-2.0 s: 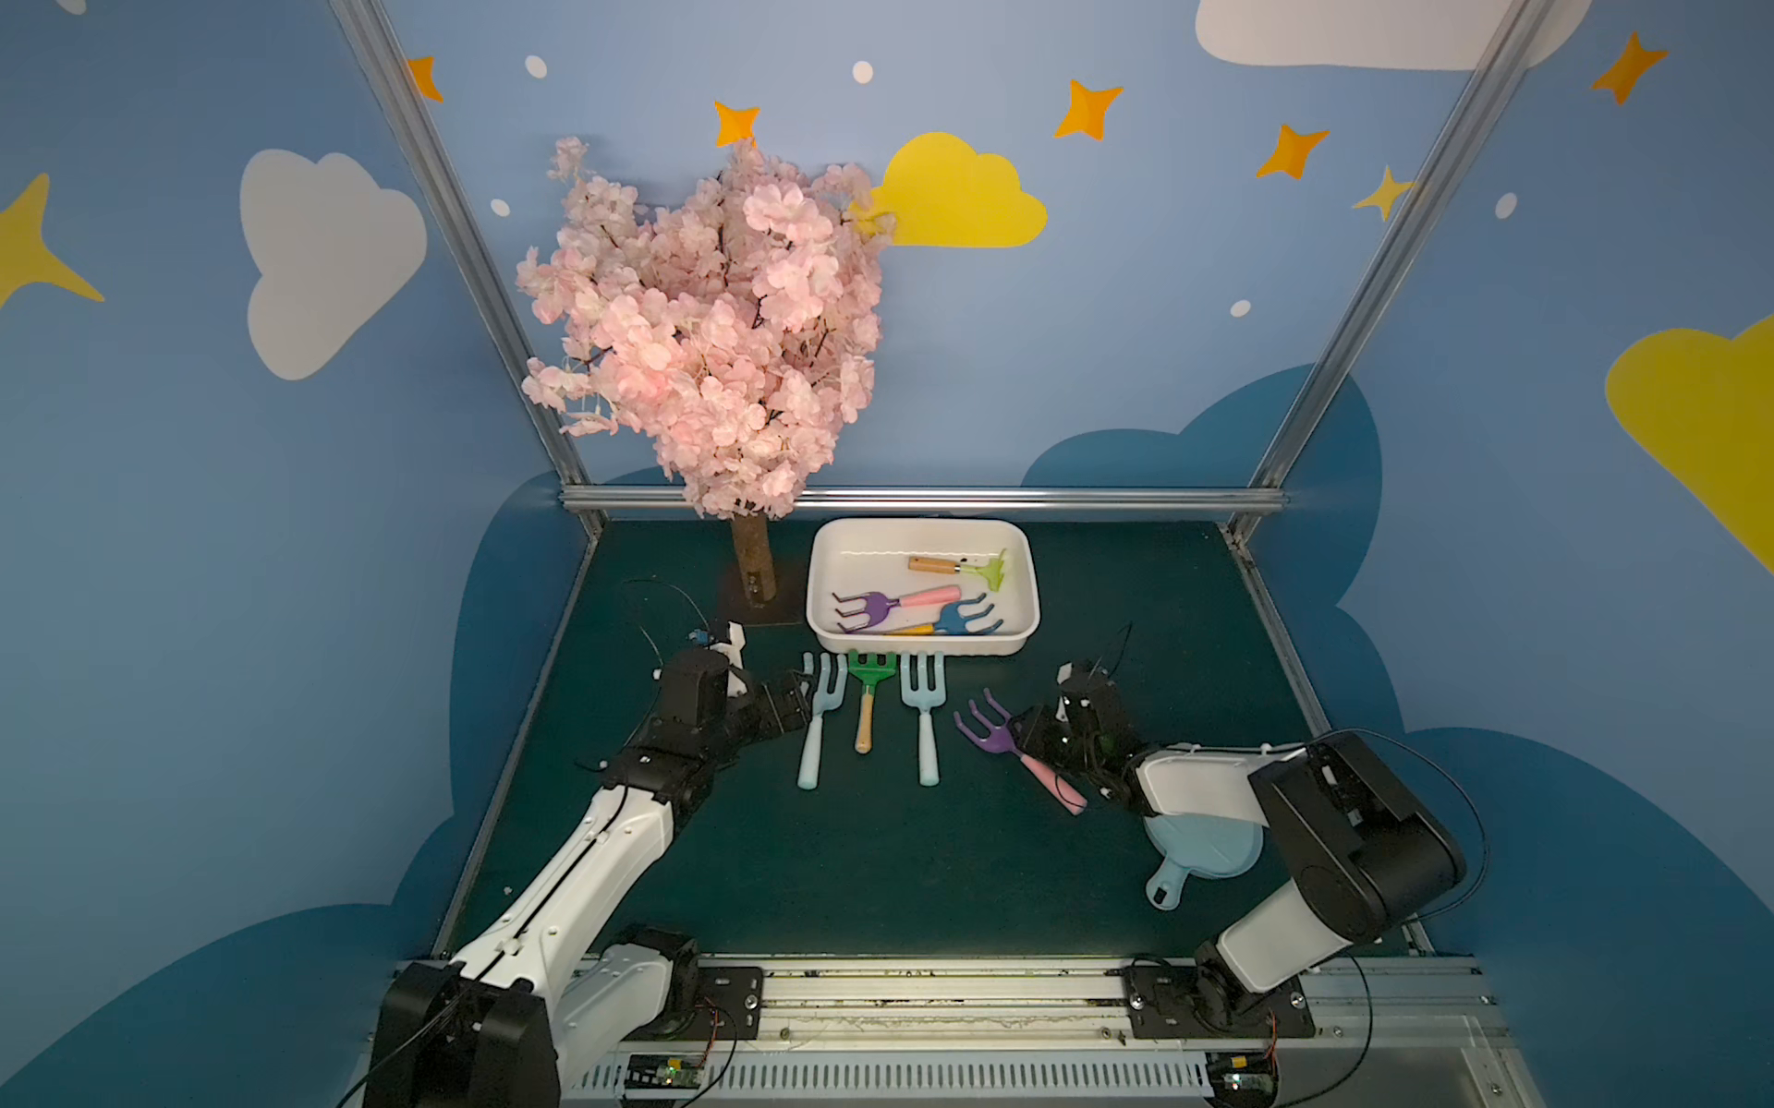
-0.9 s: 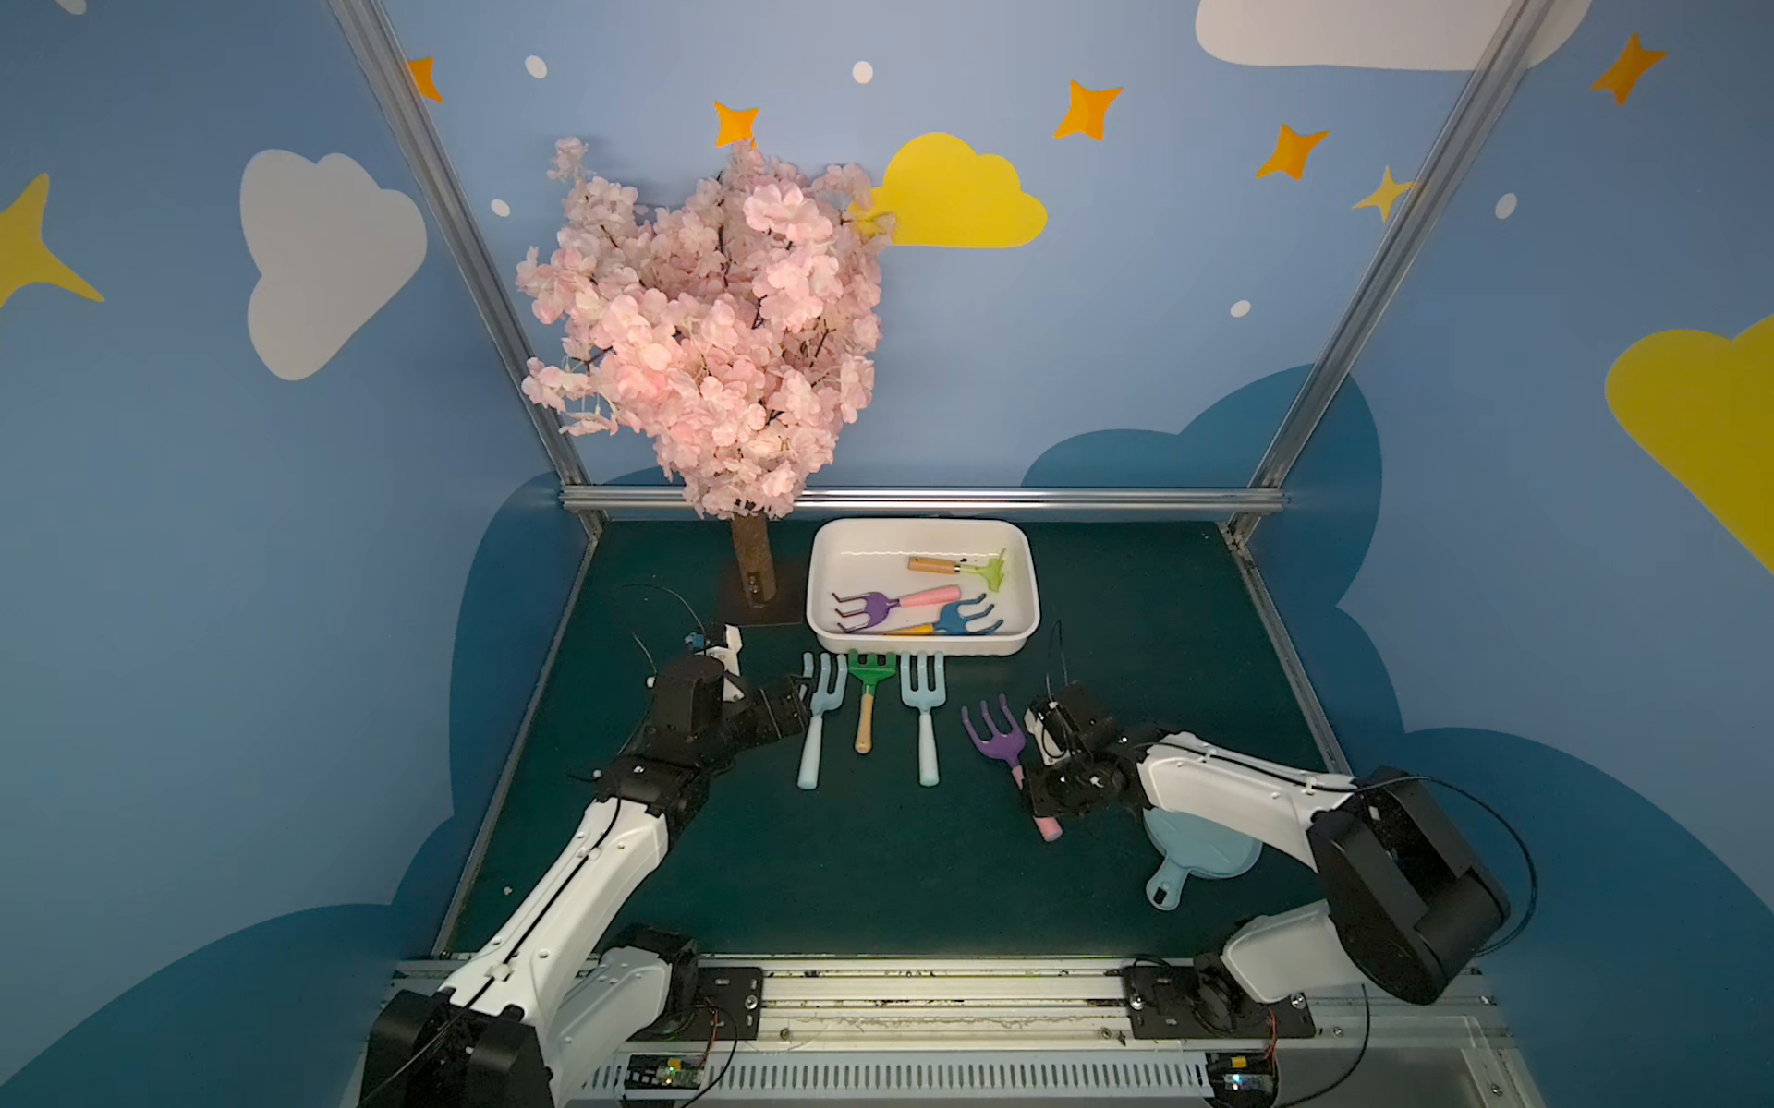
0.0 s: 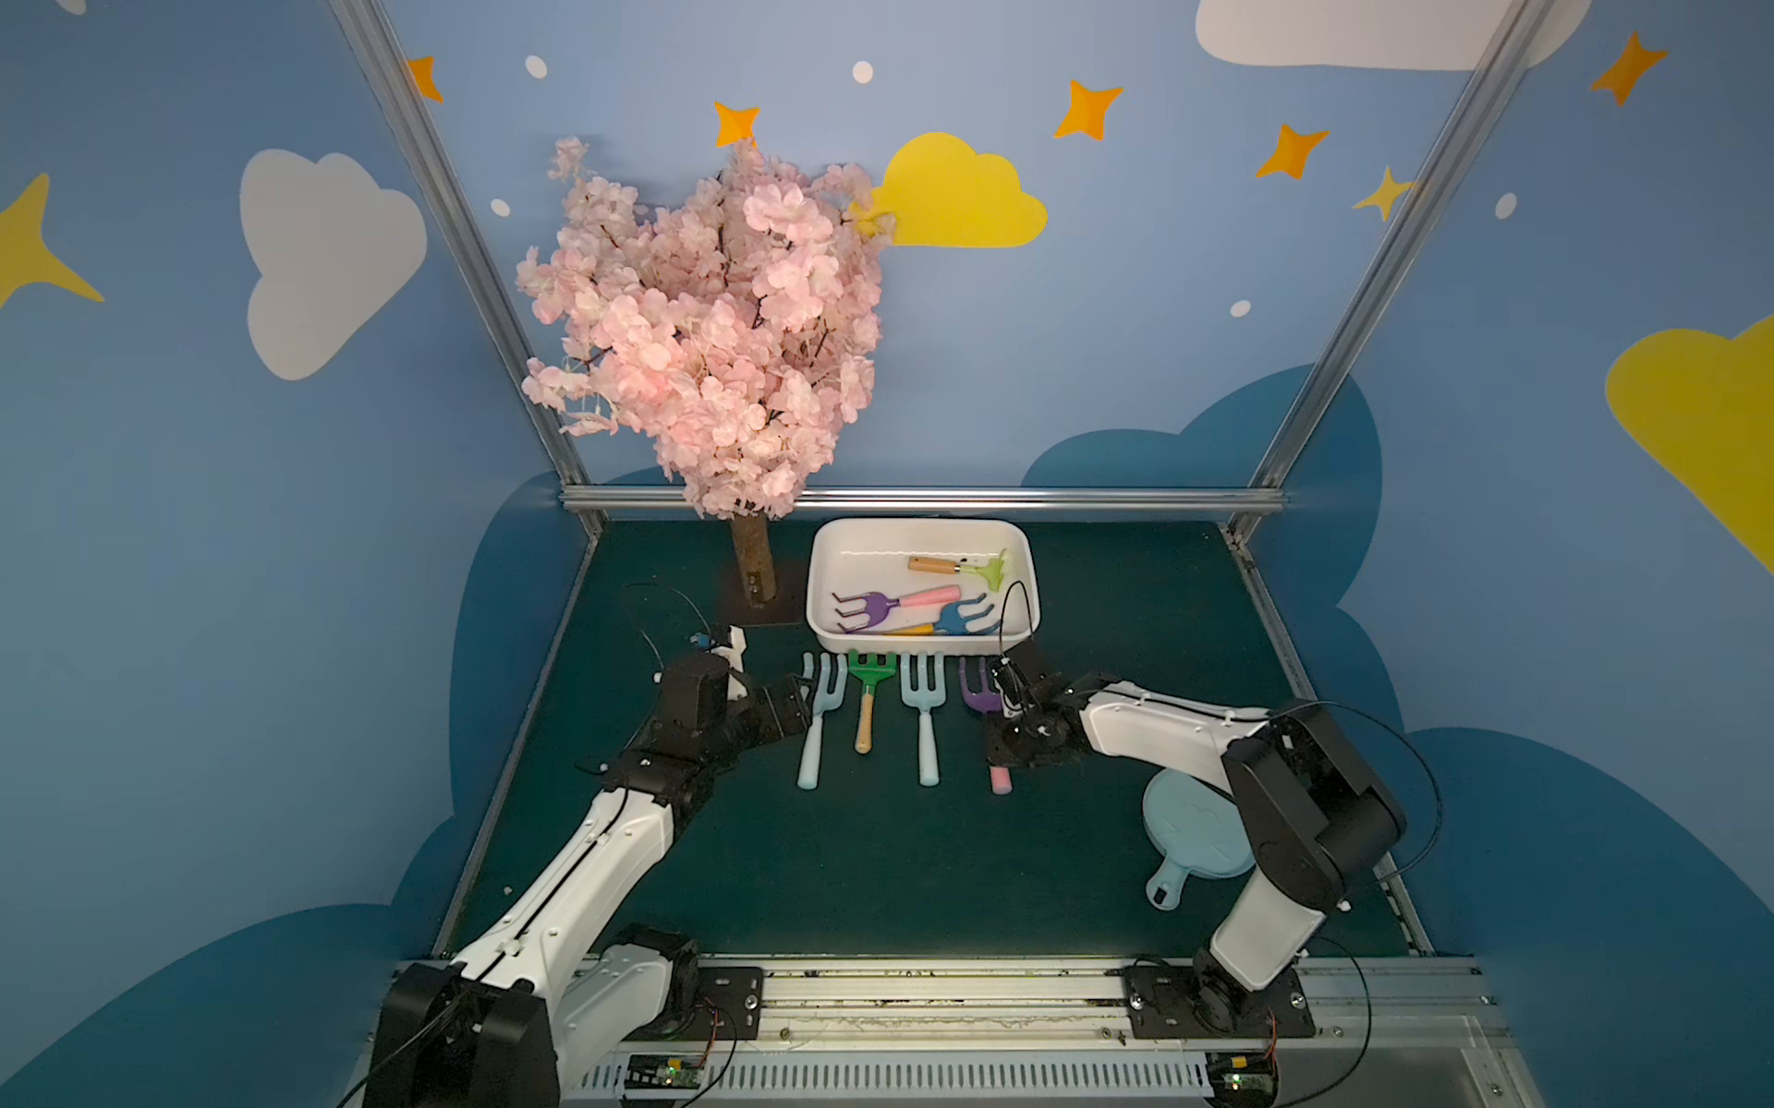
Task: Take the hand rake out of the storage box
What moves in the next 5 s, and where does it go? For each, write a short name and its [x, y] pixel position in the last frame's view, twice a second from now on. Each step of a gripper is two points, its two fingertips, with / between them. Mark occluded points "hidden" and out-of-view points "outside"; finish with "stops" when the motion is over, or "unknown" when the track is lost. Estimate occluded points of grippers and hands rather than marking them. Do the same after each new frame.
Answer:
lime rake with wooden handle: [959, 568] [959, 568] [959, 565] [959, 565] [959, 565] [959, 565] [959, 564] [959, 563] [962, 567] [956, 576] [928, 675]
right gripper: [987, 734]/[1001, 762] [973, 731]/[987, 756] [973, 723]/[992, 748] [981, 605]/[986, 634] [965, 558]/[968, 587] [967, 562]/[972, 587] [967, 563]/[974, 587] [967, 565]/[975, 587] [972, 568]/[978, 592] [991, 580]/[995, 603] [972, 661]/[978, 682]

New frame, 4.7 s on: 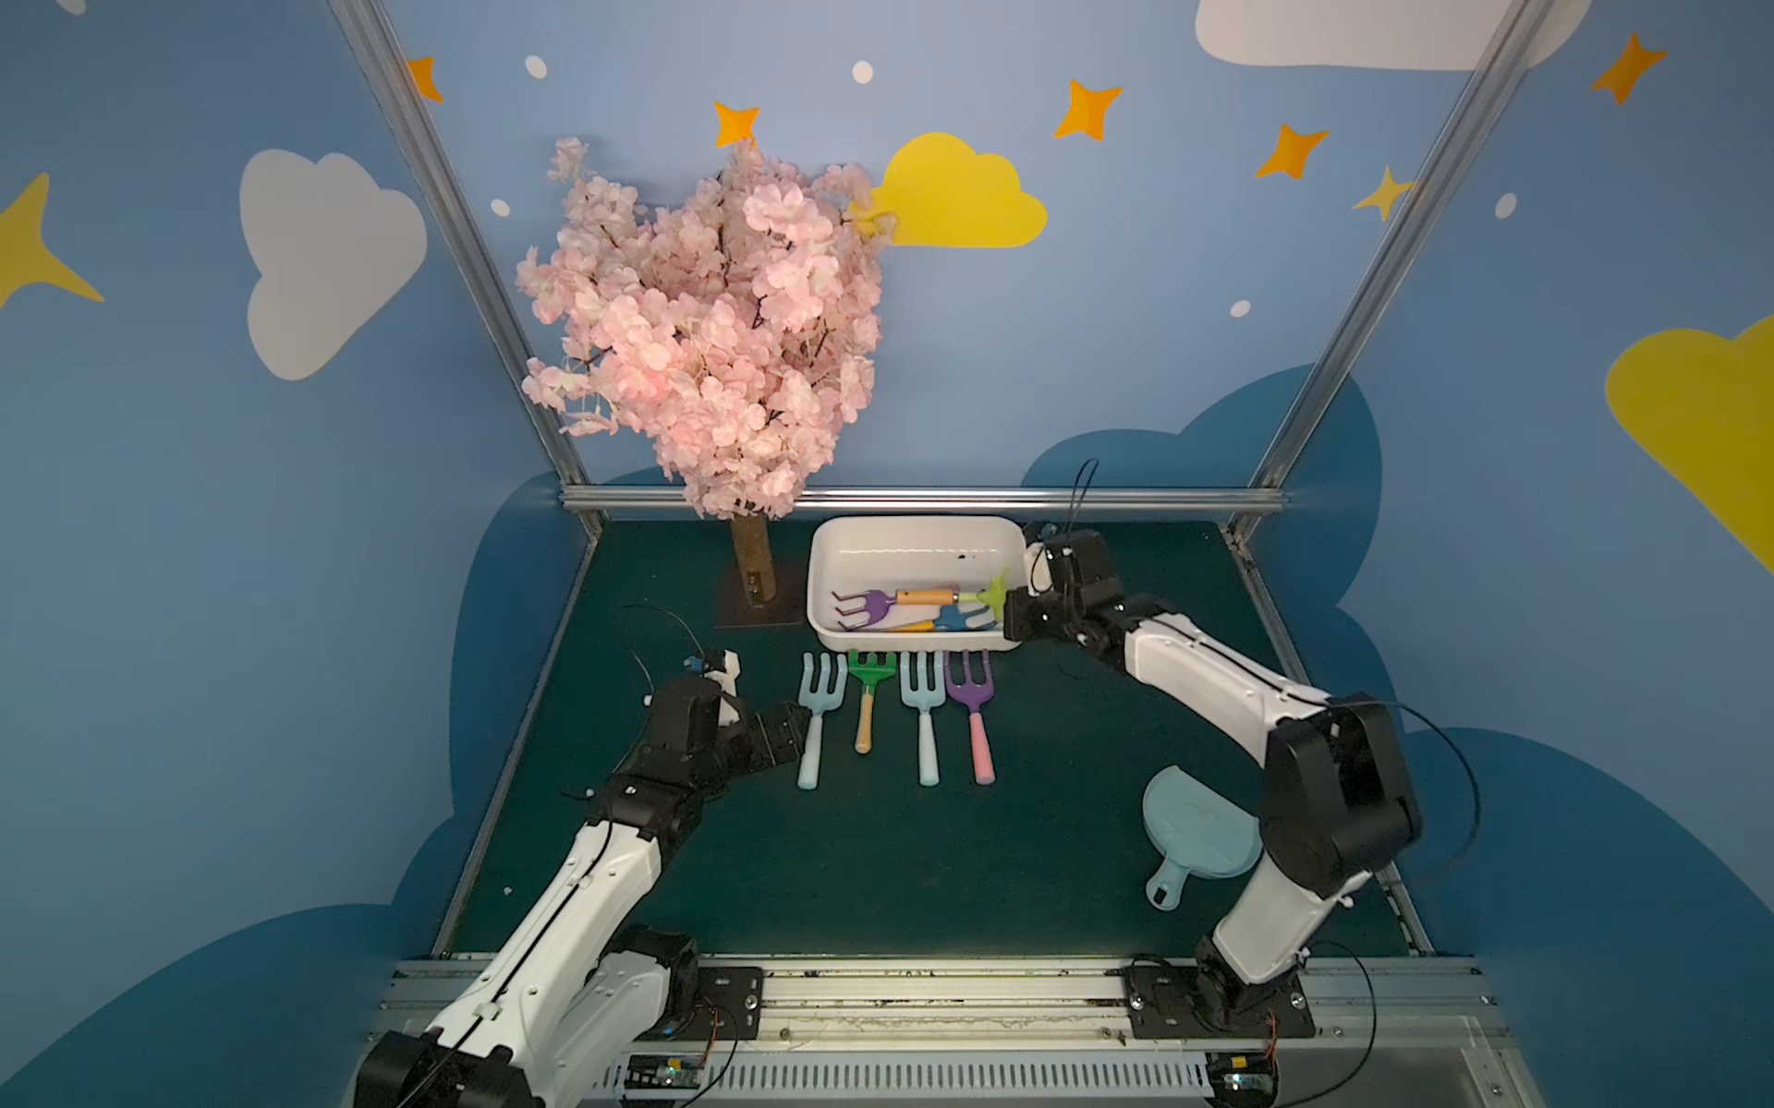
lime rake with wooden handle: [959, 596] [901, 745] [862, 845] [862, 846] [861, 851] [853, 854] [825, 856] [801, 859] stops
left gripper: [804, 717]/[804, 753] [807, 712]/[807, 748] [812, 718]/[812, 754] [826, 750]/[825, 787] [867, 806]/[856, 846] [878, 847]/[852, 887] [853, 862]/[820, 893] [831, 877]/[792, 897] [827, 880]/[788, 895] [827, 874]/[787, 885] [827, 875]/[782, 876]
right gripper: [1006, 601]/[1009, 623] [941, 714]/[951, 733] [895, 790]/[913, 810] [898, 784]/[924, 813] [973, 733]/[989, 766] [1009, 723]/[1020, 756] [1006, 720]/[1017, 753] [1003, 717]/[1014, 751] [1001, 716]/[1012, 750] [996, 697]/[1007, 733] [981, 657]/[992, 693]

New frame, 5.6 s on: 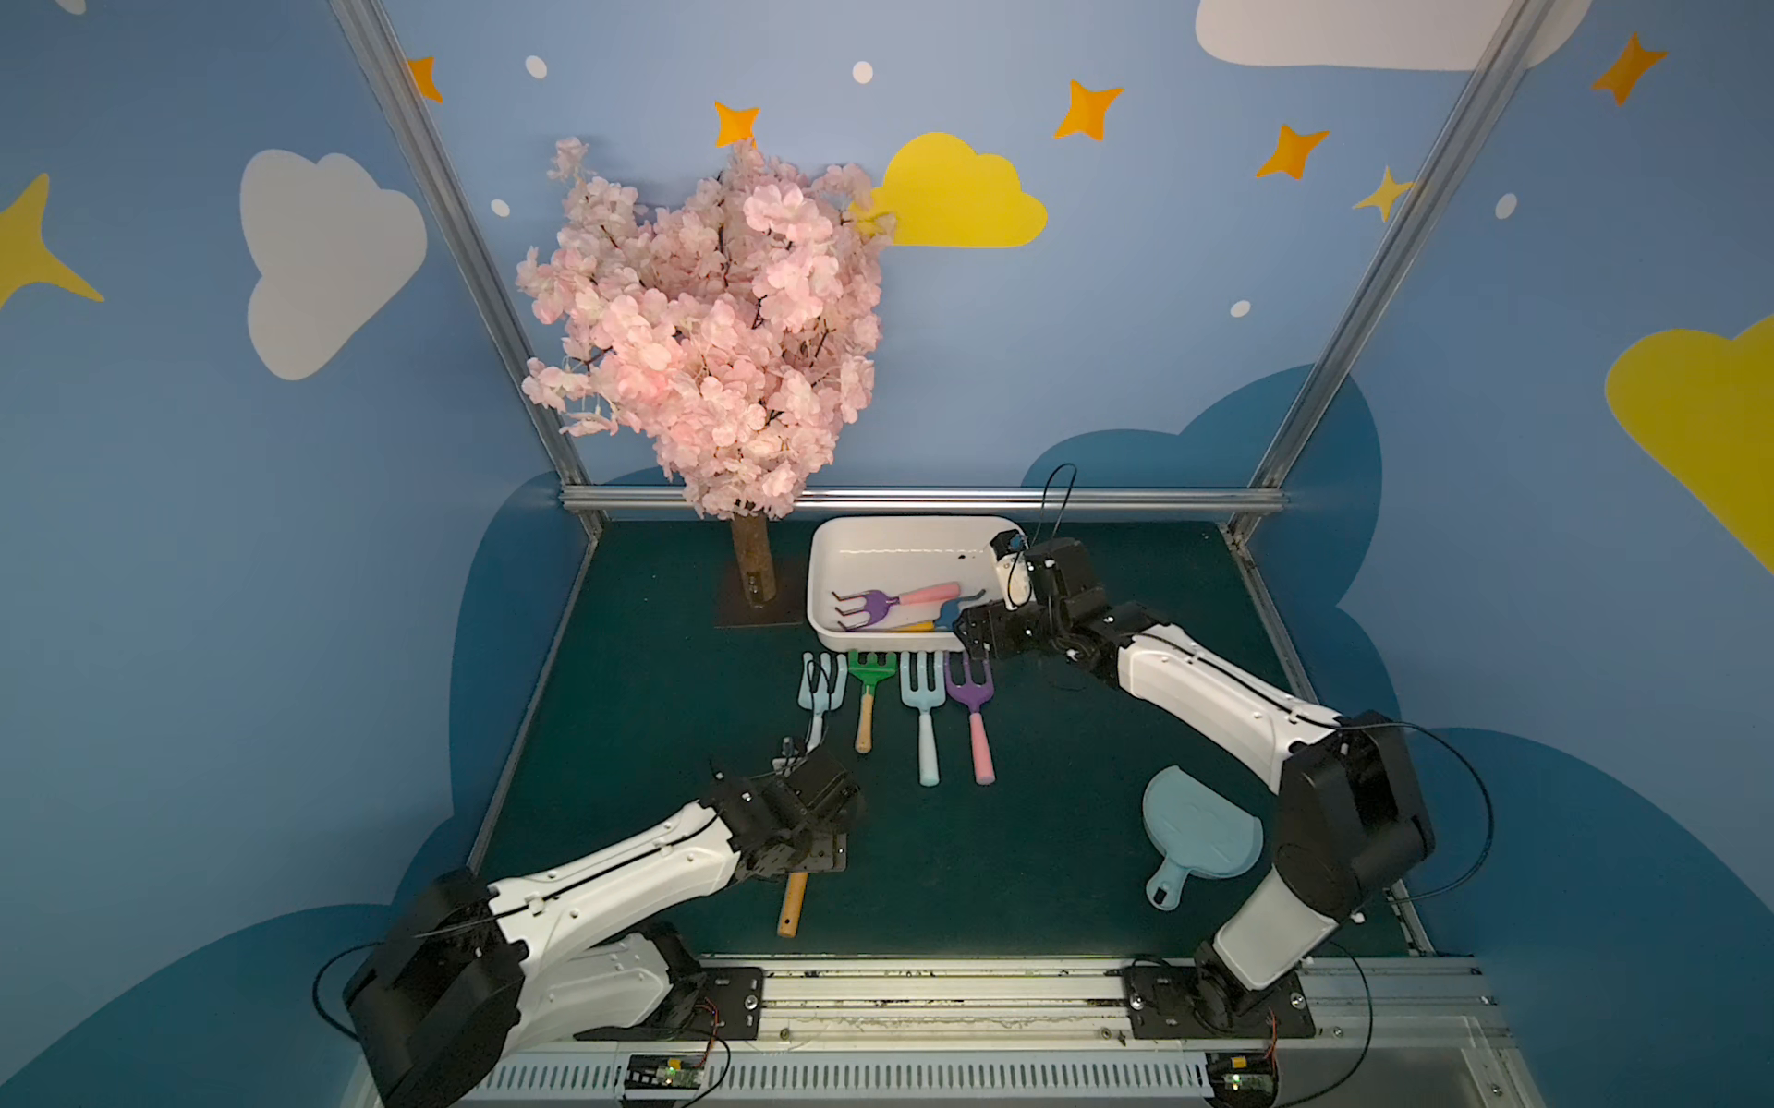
purple claw rake with pink handle: [895, 601] [895, 601] [895, 601] [894, 598] [891, 596] [890, 596] [891, 594] [896, 587] [907, 573] [945, 549] [1042, 624]
left gripper: [840, 861]/[782, 867] [846, 742]/[812, 756] [838, 674]/[834, 709] [833, 671]/[832, 707] [832, 667]/[830, 703] [828, 666]/[826, 704] [826, 668]/[823, 706] [826, 668]/[823, 706] [826, 668]/[823, 706] [824, 668]/[825, 706] [821, 682]/[824, 721]
right gripper: [956, 618]/[967, 654] [949, 587]/[957, 622] [927, 582]/[937, 614] [927, 581]/[940, 610] [946, 577]/[958, 607] [921, 583]/[937, 612] [905, 589]/[927, 614] [916, 589]/[940, 611] [928, 587]/[950, 609] [960, 577]/[976, 603] [1043, 663]/[1051, 693]

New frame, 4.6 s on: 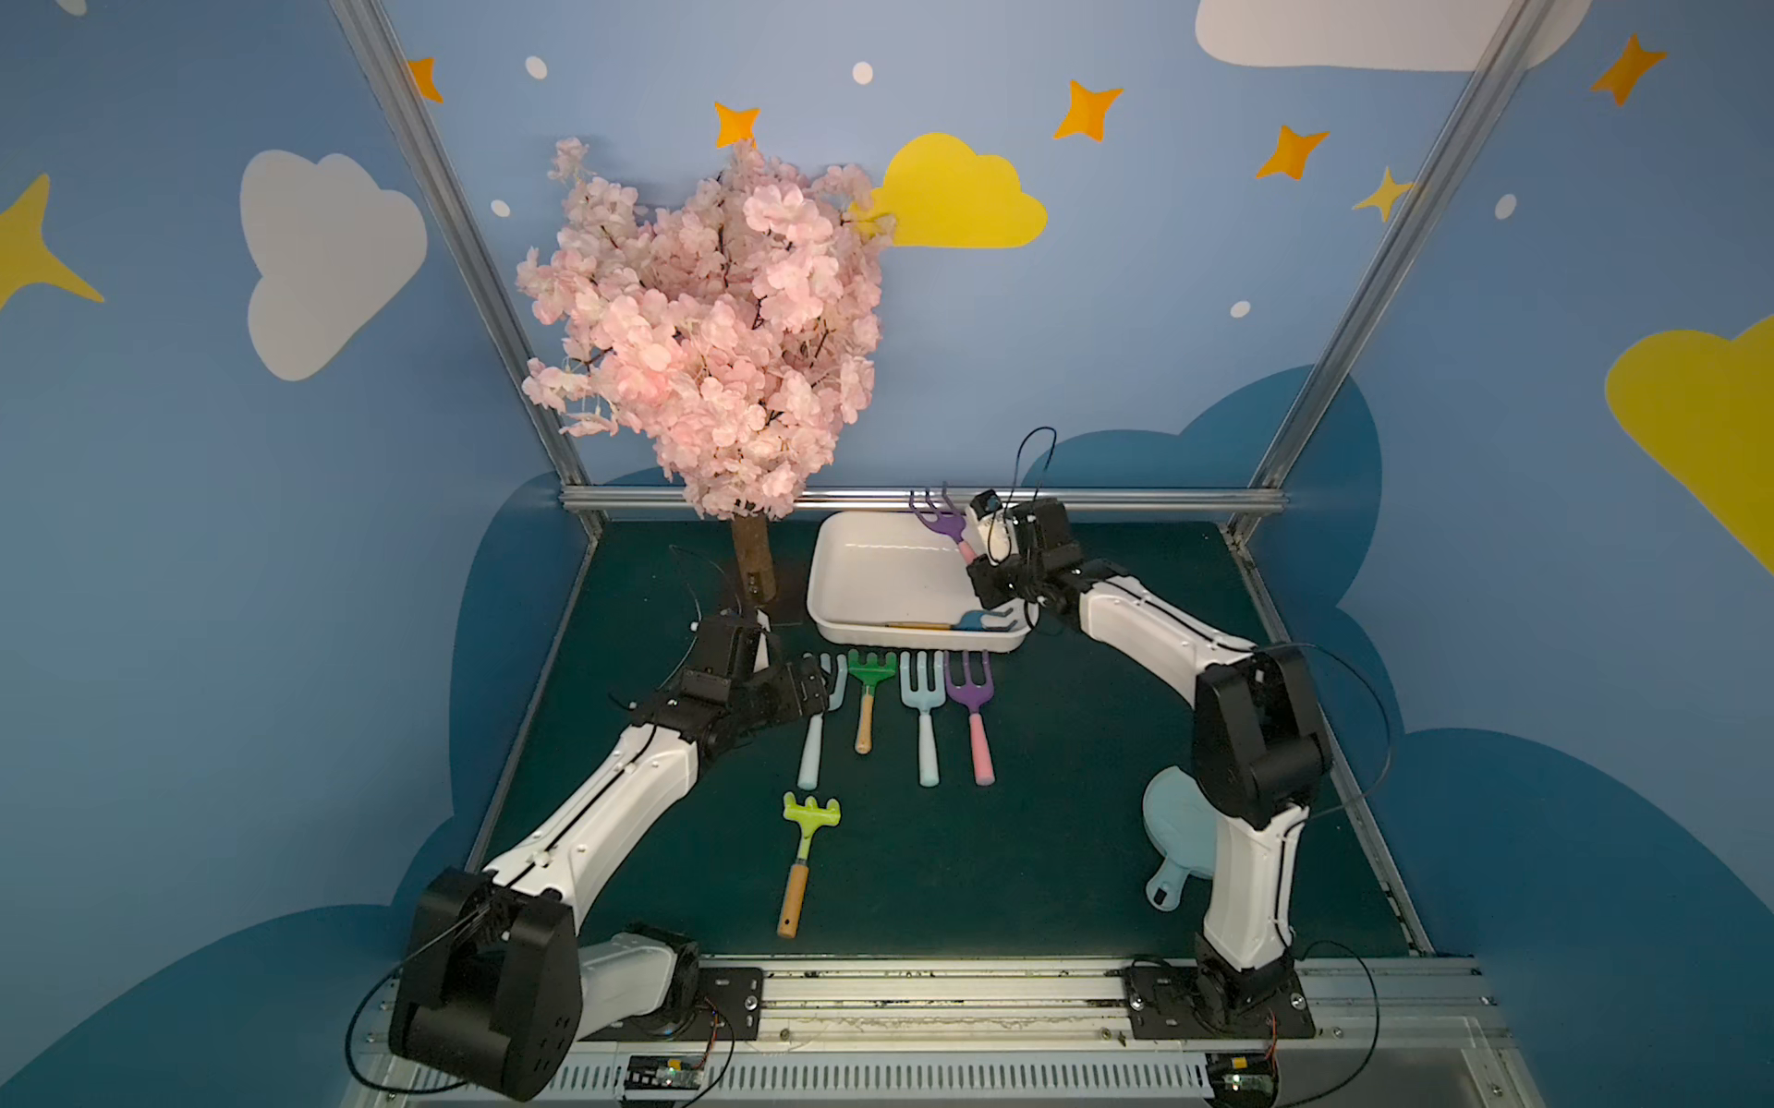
purple claw rake with pink handle: [956, 540] [1073, 654] [1067, 715] [1064, 717] [1063, 717] [1057, 717] [1045, 731] [956, 770] [886, 799] [872, 815] [862, 825]
left gripper: [823, 668]/[826, 706] [820, 687]/[823, 726] [823, 695]/[823, 734] [934, 691]/[930, 730] [1080, 705]/[1068, 740] [1090, 755]/[1056, 756] [1074, 789]/[1036, 781] [981, 848]/[943, 844] [940, 881]/[898, 873] [940, 889]/[898, 883] [934, 896]/[893, 890]
right gripper: [970, 573]/[984, 601] [1070, 695]/[1075, 726] [1059, 731]/[1073, 762] [1071, 727]/[1083, 758] [1166, 710]/[1150, 744] stops

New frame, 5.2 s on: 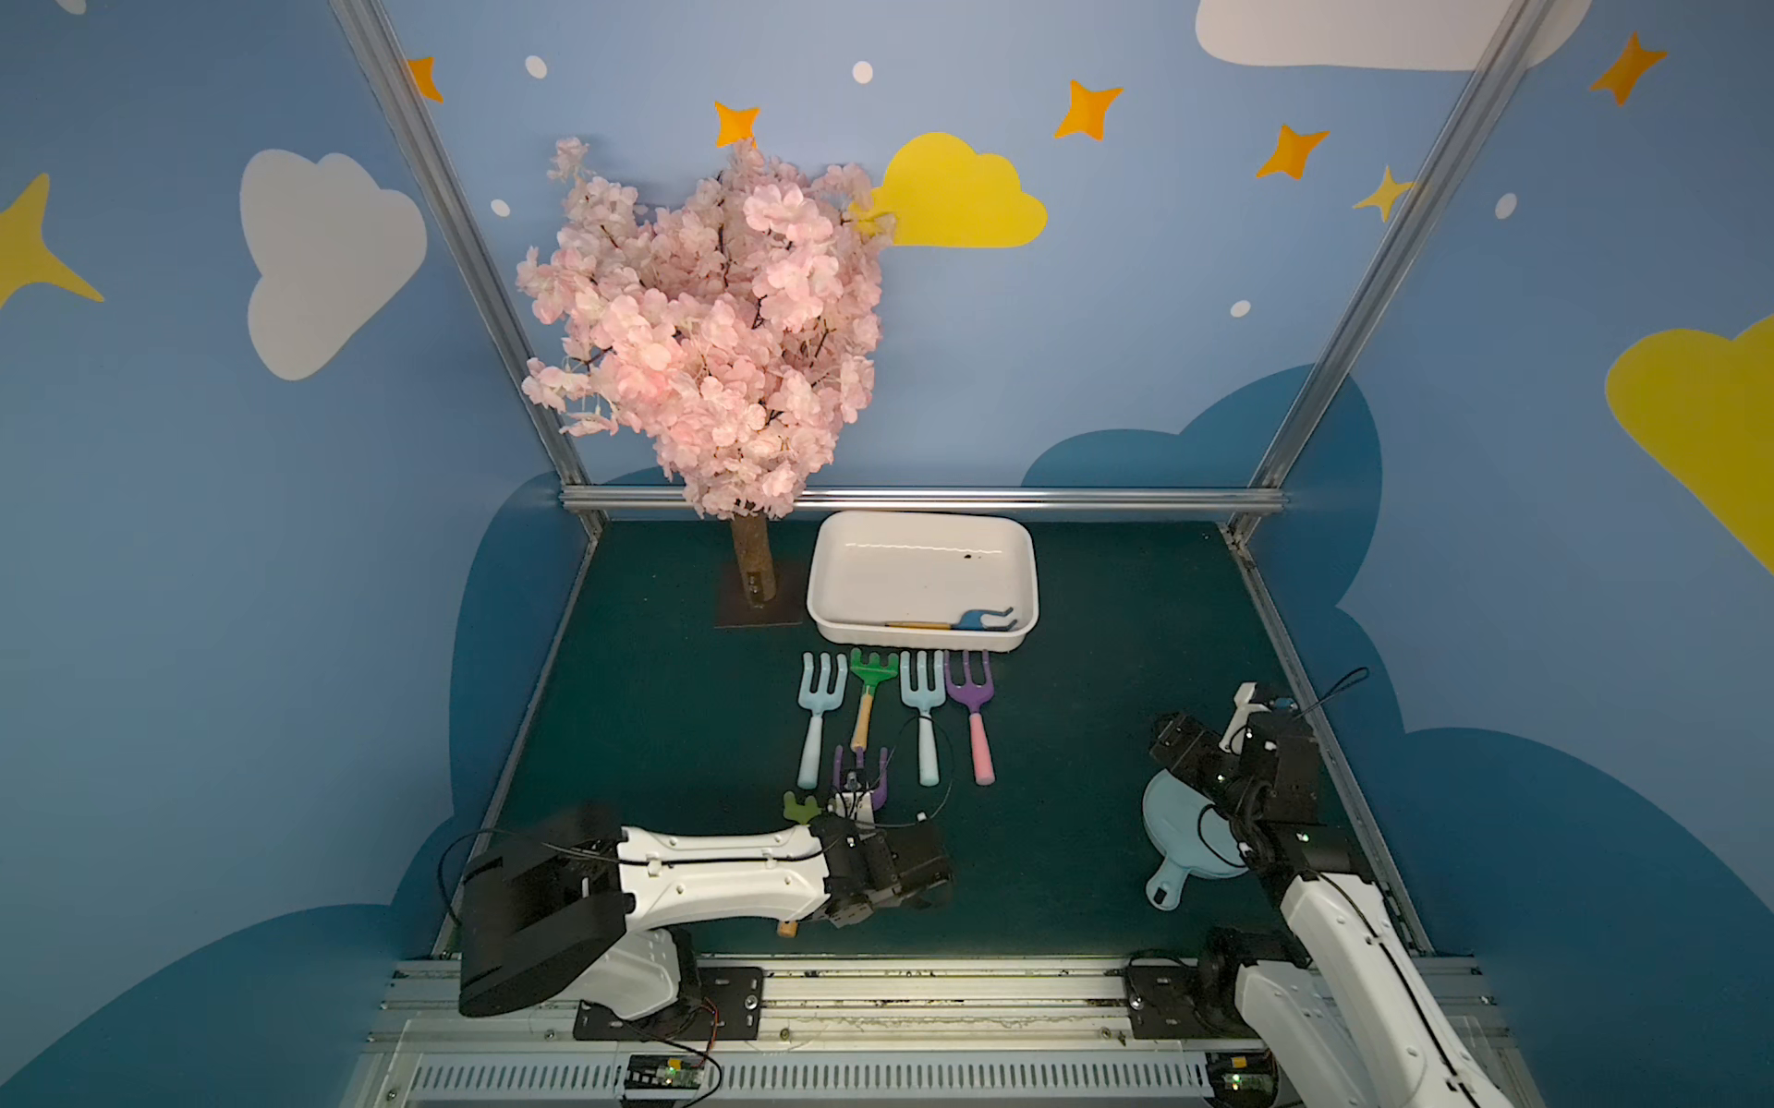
left gripper: [931, 897]/[890, 892] [941, 894]/[891, 890] [896, 794]/[861, 809] [840, 685]/[828, 716] [808, 633]/[759, 670] [793, 616]/[716, 658] stops
right gripper: [1167, 715]/[1150, 748] [1159, 715]/[1142, 748] [1072, 673]/[1067, 708] [977, 604]/[983, 642] [952, 578]/[962, 617] [959, 589]/[975, 619] [968, 604]/[993, 620] [972, 606]/[997, 620] [974, 602]/[998, 613] stops

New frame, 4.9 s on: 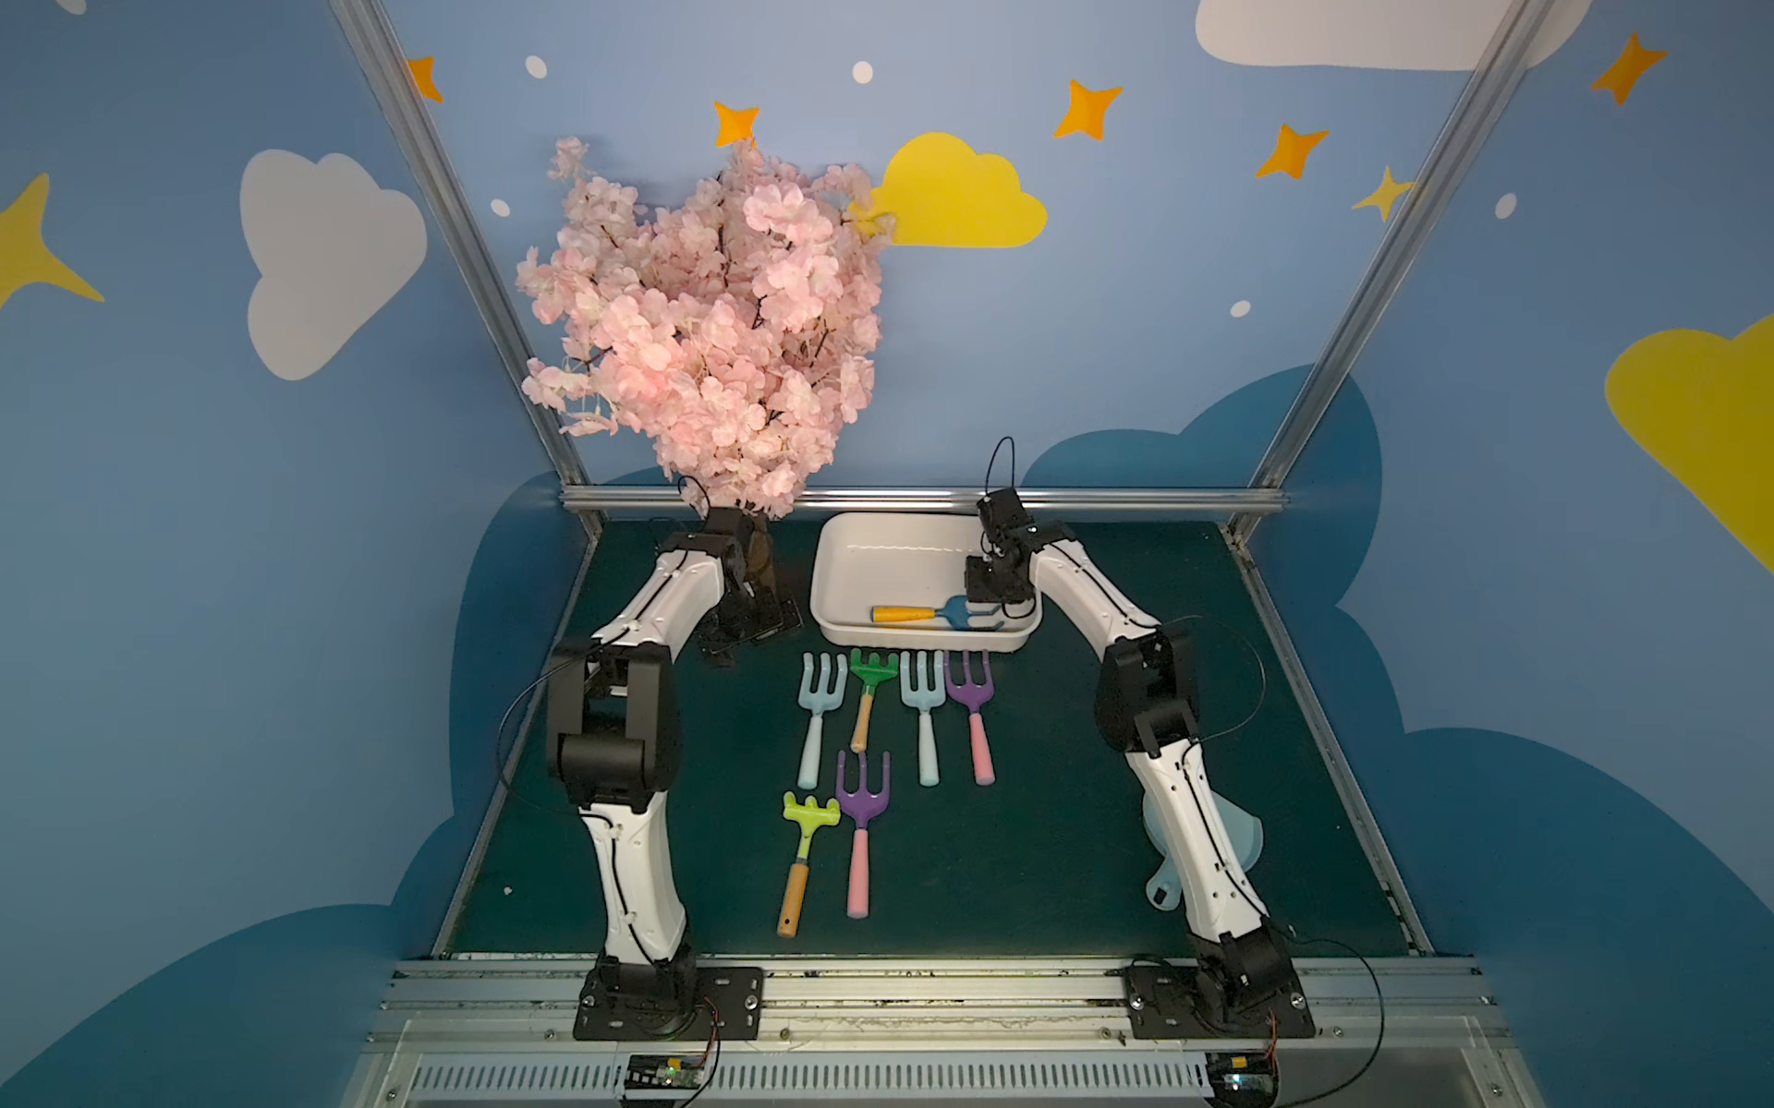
blue claw rake with yellow handle: [940, 612] [929, 607] [923, 604] [945, 584] [967, 599] [953, 709] [933, 776] [916, 784] [922, 803] [925, 831] [928, 859]
left gripper: [793, 615]/[715, 659] [793, 615]/[715, 659] [793, 615]/[715, 659] [788, 620]/[703, 662] [794, 606]/[783, 640] [839, 643]/[838, 681] [875, 740]/[867, 778] [909, 818]/[885, 862] [934, 846]/[897, 877] [952, 881]/[912, 898] [969, 916]/[928, 918]
right gripper: [970, 593]/[995, 604] [967, 593]/[990, 601] [965, 590]/[984, 598] [994, 563]/[1006, 574] [1020, 567]/[1033, 580] [988, 653]/[1008, 672] [956, 705]/[977, 722] [934, 709]/[957, 723] [953, 700]/[977, 720] [985, 685]/[1007, 710] [1017, 671]/[1036, 700]

